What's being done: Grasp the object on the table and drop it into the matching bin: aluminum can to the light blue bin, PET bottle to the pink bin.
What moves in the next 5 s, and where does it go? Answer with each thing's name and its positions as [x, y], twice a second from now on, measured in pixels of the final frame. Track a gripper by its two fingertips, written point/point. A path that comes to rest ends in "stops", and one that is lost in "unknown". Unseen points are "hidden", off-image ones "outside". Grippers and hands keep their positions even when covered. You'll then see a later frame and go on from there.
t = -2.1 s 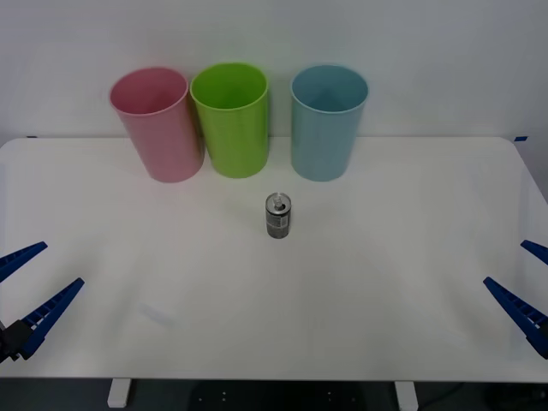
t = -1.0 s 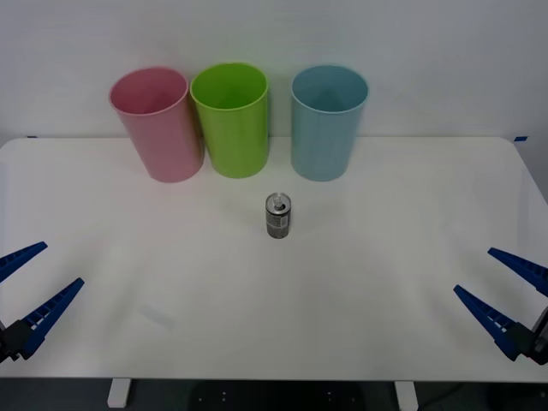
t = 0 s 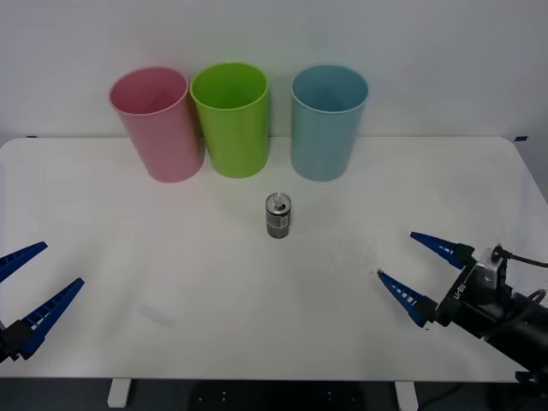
black aluminum can: [278, 216] [278, 216] [278, 216] [278, 216] [278, 216] [278, 216] [278, 216] [278, 216] [278, 215] [284, 212] [302, 205]
robot's right gripper: [382, 272]/[411, 237] [350, 260]/[382, 229] [322, 248]/[355, 220] [300, 238]/[333, 212] [281, 235]/[316, 209] [261, 230]/[296, 205] [248, 222]/[284, 199] [250, 222]/[285, 199] [260, 215]/[277, 203] [268, 209]/[271, 207] [283, 200]/[286, 198]

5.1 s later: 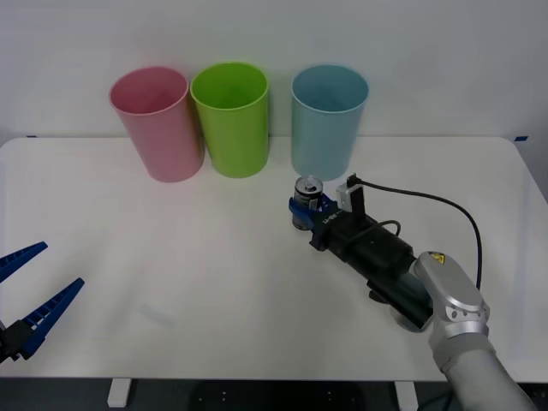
black aluminum can: [307, 203] [337, 185] [356, 148] [371, 100] [371, 67] [360, 47] [347, 35] [340, 34] [338, 34] hidden hidden
robot's right gripper: [293, 196]/[296, 195] [322, 178]/[325, 177] [340, 140]/[343, 139] [357, 89]/[360, 88] [359, 48]/[362, 47] [349, 32]/[352, 31] [336, 24]/[339, 24] [330, 26]/[334, 26] [317, 27]/[344, 25] [310, 31]/[355, 27] [316, 44]/[360, 36]

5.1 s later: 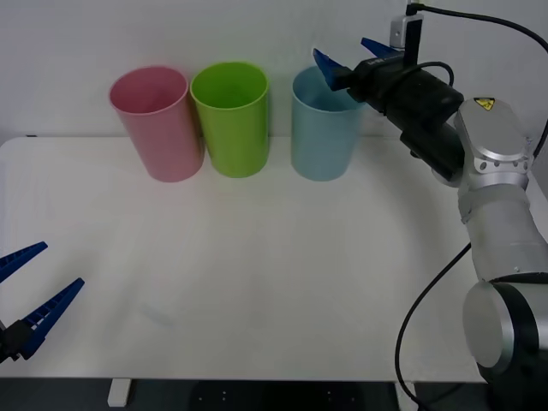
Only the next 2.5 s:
robot's right gripper: [317, 51]/[360, 41] [325, 83]/[365, 66] [335, 129]/[372, 103] [347, 186]/[378, 146] [375, 239]/[396, 192] [398, 267]/[417, 218]

